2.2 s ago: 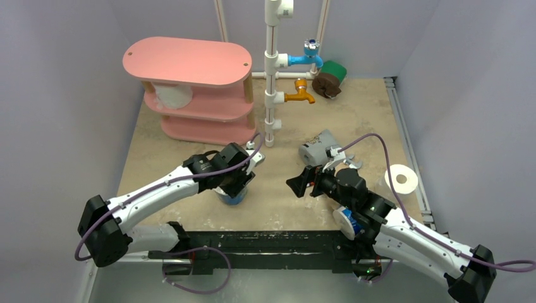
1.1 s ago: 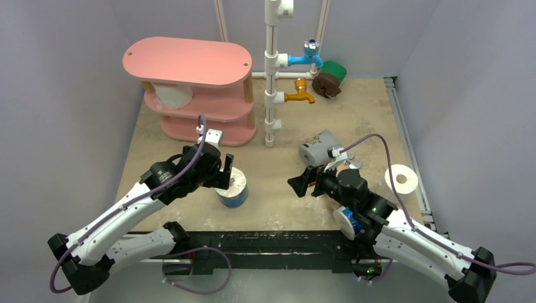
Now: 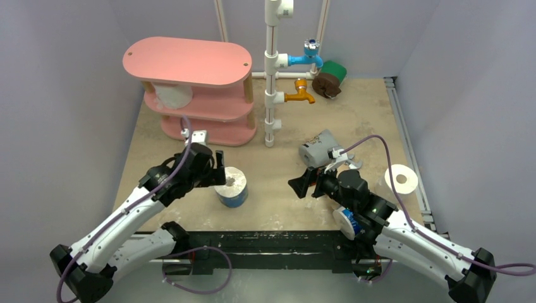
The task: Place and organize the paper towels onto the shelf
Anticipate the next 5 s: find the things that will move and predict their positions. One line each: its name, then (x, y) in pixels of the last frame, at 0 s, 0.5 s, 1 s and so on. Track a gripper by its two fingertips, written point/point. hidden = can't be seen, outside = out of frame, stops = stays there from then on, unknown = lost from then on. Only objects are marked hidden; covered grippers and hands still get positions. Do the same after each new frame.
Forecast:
blue-wrapped paper roll: (232, 187) (232, 187) (232, 187) (232, 187) (231, 187) (228, 185) (216, 162) (191, 122) (170, 96) (185, 82) (187, 73)
robot's left gripper: (197, 176)/(224, 174) (203, 187)/(225, 183) (204, 182)/(226, 180) (209, 181)/(227, 180) (212, 183)/(227, 182) (213, 183)/(223, 182) (202, 167)/(212, 164) (176, 125)/(182, 114) (159, 108)/(161, 95) (172, 99)/(175, 86) (175, 84)/(178, 71)

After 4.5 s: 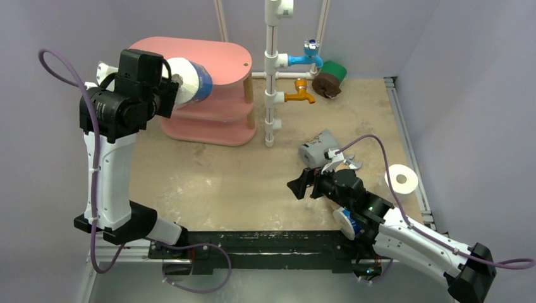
blue-wrapped paper roll: (185, 82) (187, 73) (188, 64) (191, 60) (196, 59) stops
robot's left gripper: (172, 99)/(175, 86) (175, 84)/(178, 72) (175, 78)/(179, 66) (175, 77)/(179, 65) (175, 69)/(180, 48) (176, 67)/(181, 46) (154, 85)/(166, 57) (162, 85)/(194, 81) (183, 77)/(217, 80) (182, 73)/(216, 72) (180, 72)/(214, 68)

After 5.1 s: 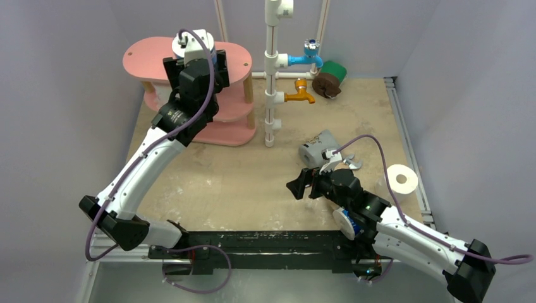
blue-wrapped paper roll: (195, 58) (192, 57) (184, 55) (171, 53) (161, 50) (155, 48) stops
robot's left gripper: (180, 71)/(214, 65) (179, 71)/(212, 65) (172, 71)/(204, 63) (160, 73)/(191, 63) (149, 75)/(179, 64) (142, 76)/(172, 64) (141, 77)/(171, 65) (122, 108)/(154, 90) (171, 147)/(203, 141) (200, 179)/(225, 172) (231, 183)/(250, 179)
robot's right gripper: (287, 184)/(307, 178) (287, 184)/(307, 178) (287, 184)/(307, 178) (287, 184)/(307, 178) (287, 184)/(307, 179) (286, 185)/(306, 179) (286, 185)/(306, 179) (286, 185)/(306, 179) (289, 181)/(309, 177) (303, 170)/(326, 172) (324, 144)/(347, 155)

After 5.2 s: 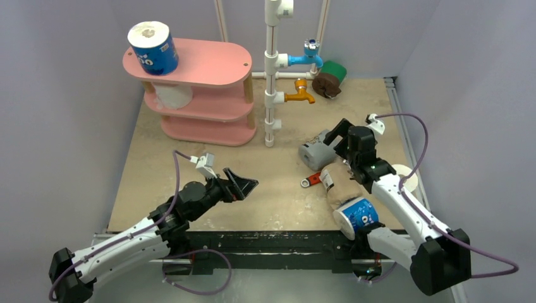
gray-wrapped paper roll: (319, 150) (319, 151) (312, 155) (305, 158) (300, 160) (298, 159) (293, 162) (286, 165) (278, 168) (271, 171) (271, 171)
robot's left gripper: (241, 182)/(256, 180) (238, 183)/(253, 182) (236, 185)/(253, 184) (235, 186)/(253, 184) (237, 184)/(256, 182) (241, 183)/(260, 181) (240, 182)/(259, 180) (239, 185)/(257, 182) (235, 187)/(253, 184) (230, 188)/(248, 186) (231, 189)/(251, 189)
robot's right gripper: (327, 134)/(347, 147) (322, 128)/(341, 140) (311, 133)/(329, 141) (296, 149)/(314, 155) (302, 151)/(320, 158) (294, 154)/(311, 159) (291, 159)/(303, 160) (288, 169)/(298, 167) (271, 180)/(283, 175) (271, 179)/(288, 172) (290, 167)/(310, 167)

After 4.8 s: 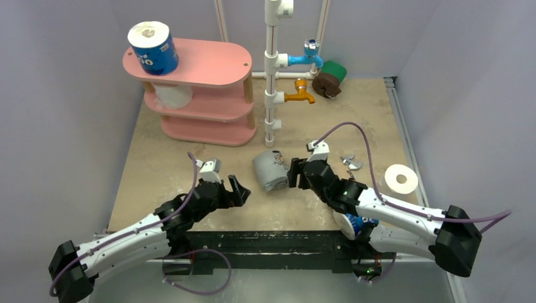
gray-wrapped paper roll: (271, 171) (271, 171) (268, 172) (255, 181) (248, 187) (249, 186) (249, 186) (248, 183) (250, 179) stops
robot's left gripper: (229, 191)/(249, 190) (241, 181)/(260, 180) (241, 178)/(258, 175) (226, 184)/(244, 180) (215, 189)/(232, 185) (237, 197)/(249, 200) (243, 201)/(255, 204) (244, 196)/(258, 197) (242, 188)/(256, 187) (243, 184)/(255, 182) (243, 184)/(254, 181)
robot's right gripper: (288, 173)/(306, 170) (285, 157)/(303, 160) (270, 168)/(286, 170) (249, 192)/(265, 191) (255, 177)/(273, 173) (256, 163)/(274, 159) (245, 161)/(261, 157) (252, 172)/(267, 168) (259, 183)/(273, 181) (264, 161)/(279, 161) (258, 165)/(271, 165)

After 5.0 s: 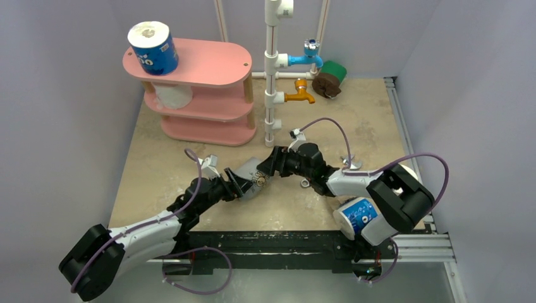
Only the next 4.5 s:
gray-wrapped paper roll: (250, 177) (250, 177) (250, 179) (233, 175) (227, 171) (233, 183) (235, 186) stops
robot's left gripper: (243, 184)/(253, 181) (245, 184)/(252, 182) (246, 183)/(251, 182) (229, 176)/(235, 176) (224, 170)/(231, 171) (231, 181)/(241, 186) (230, 177)/(248, 186) (207, 179)/(229, 180) (215, 185)/(236, 186) (220, 183)/(238, 182)
robot's right gripper: (257, 166)/(270, 166) (258, 171)/(270, 171) (264, 170)/(276, 168) (283, 171)/(296, 167) (285, 173)/(300, 169) (289, 173)/(304, 169) stops

